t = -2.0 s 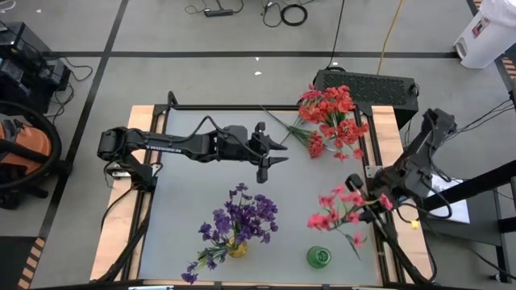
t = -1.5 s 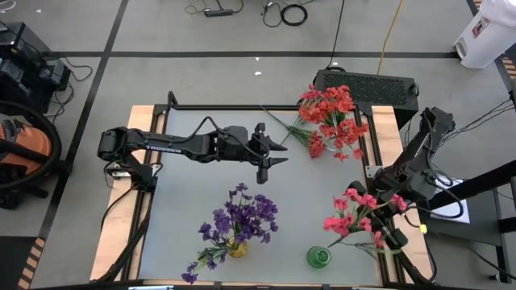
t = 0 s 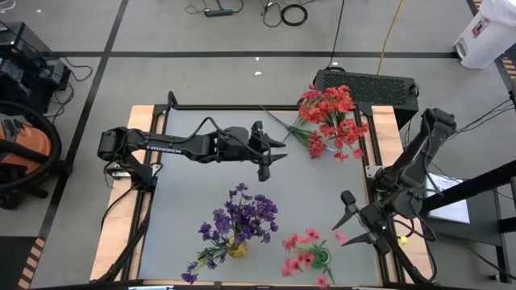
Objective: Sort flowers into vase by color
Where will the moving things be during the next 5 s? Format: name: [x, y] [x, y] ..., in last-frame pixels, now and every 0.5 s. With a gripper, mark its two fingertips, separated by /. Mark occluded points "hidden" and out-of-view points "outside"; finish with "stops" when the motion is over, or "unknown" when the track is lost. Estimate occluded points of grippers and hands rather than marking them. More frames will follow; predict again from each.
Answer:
robot's left gripper: [285, 146]/[287, 155] [279, 125]/[283, 132] [279, 107]/[284, 112] [284, 111]/[290, 115] [281, 129]/[287, 133] [280, 139]/[286, 142] [280, 143]/[285, 147] [275, 143]/[280, 147] [276, 145]/[281, 149] [276, 149]/[281, 153] [279, 150]/[279, 150]
robot's right gripper: [342, 246]/[333, 232] [342, 234]/[336, 220] stops

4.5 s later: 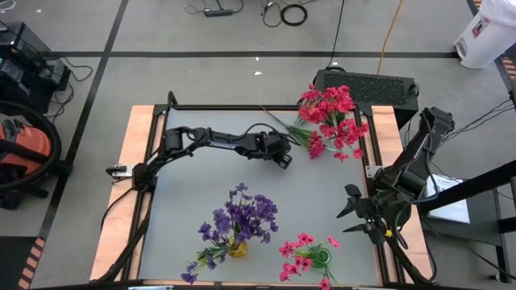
dense pink flower bunch: [309, 110] [311, 111] [311, 104] [307, 80] [308, 61] [344, 79] [382, 117] [402, 152] [404, 156] [405, 154] [406, 158]
robot's left gripper: [276, 149]/[281, 153] [279, 150]/[279, 150] [280, 143]/[280, 143] [270, 126]/[270, 127] [262, 115]/[262, 115] [277, 139]/[278, 139] [290, 173]/[290, 173] [310, 189]/[310, 189] [312, 191]/[312, 191] [311, 180]/[311, 181] [312, 183]/[312, 183]
robot's right gripper: [344, 231]/[338, 218] [344, 231]/[338, 218] [343, 231]/[338, 218] [343, 231]/[338, 219] [341, 231]/[336, 218] [337, 229]/[331, 214] [349, 210]/[345, 192] [355, 202]/[352, 183] [349, 194]/[347, 176] [342, 185]/[342, 168] [343, 183]/[344, 166]

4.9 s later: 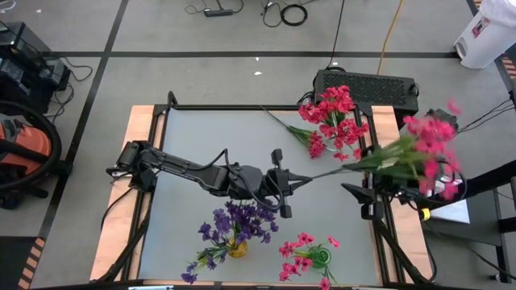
sparse pink flower bunch: [306, 257] [306, 257] [306, 257] [306, 257] [306, 257] [306, 257] [306, 257] [306, 257] [306, 257] [305, 254] [310, 243]
dense pink flower bunch: [406, 156] [407, 167] [407, 176] [406, 175] [403, 179] [393, 202] [383, 224] [378, 229] [370, 234] [359, 242] [362, 249]
robot's left gripper: [312, 179]/[312, 179] [311, 186]/[311, 186] [311, 185]/[311, 188] [304, 170]/[306, 179] [288, 151]/[294, 161] stops
robot's right gripper: [342, 184]/[342, 167] [353, 187]/[351, 169] [352, 178]/[352, 177] [350, 165]/[350, 165] [355, 187]/[355, 187] [354, 231]/[354, 231] [346, 240]/[346, 240] [339, 242]/[339, 242] [336, 248]/[335, 246] [347, 261]/[338, 241] [365, 270]/[349, 247]

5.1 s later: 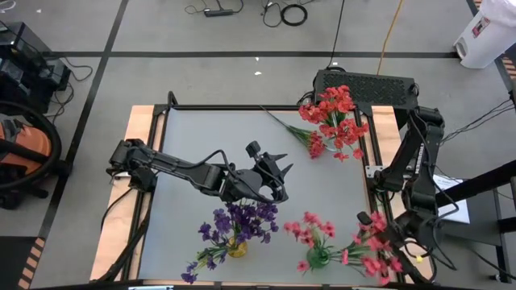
robot's left gripper: [287, 153]/[293, 163] [287, 147]/[293, 156] [283, 124]/[287, 133] [278, 109]/[281, 117] [284, 119]/[284, 127] [285, 121]/[285, 128] [278, 121]/[277, 128] [281, 126]/[280, 134] [280, 127]/[279, 134] [281, 135]/[283, 143] [288, 160]/[288, 168]
robot's right gripper: [366, 271]/[350, 249] [361, 260]/[348, 239] [356, 241]/[349, 220] [357, 237]/[349, 217] [356, 237]/[349, 216] [355, 237]/[348, 216] [353, 236]/[347, 215] [352, 235]/[347, 214] [344, 220]/[343, 201] [331, 203]/[337, 185] [322, 189]/[332, 175]

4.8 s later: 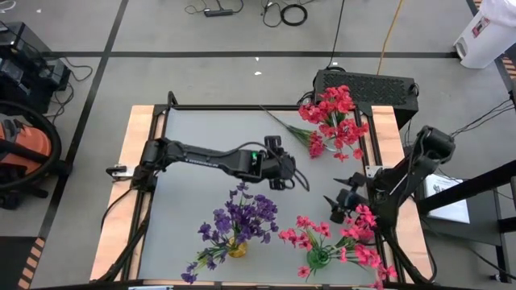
robot's left gripper: [287, 150]/[287, 159] [289, 170]/[289, 178] [291, 152]/[291, 160] [283, 128]/[284, 136] [279, 128]/[280, 134] [272, 125]/[273, 131] [280, 119]/[282, 126] [287, 111]/[289, 117] [279, 110]/[281, 116] [274, 121]/[276, 127] [281, 122]/[283, 128]
robot's right gripper: [325, 195]/[334, 179] [320, 182]/[331, 168] [321, 182]/[331, 168] [324, 186]/[332, 171] [320, 189]/[328, 175] [317, 193]/[325, 178] stops

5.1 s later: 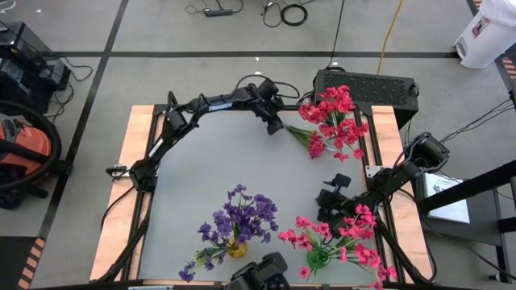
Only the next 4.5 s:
robot's right gripper: [317, 197]/[324, 182] [313, 203]/[319, 187] [310, 195]/[317, 180] [302, 184]/[311, 171] [298, 169]/[309, 157] [292, 157]/[302, 144] [296, 149]/[307, 137] [296, 148]/[306, 135] [298, 141]/[308, 130] [298, 142]/[308, 130]

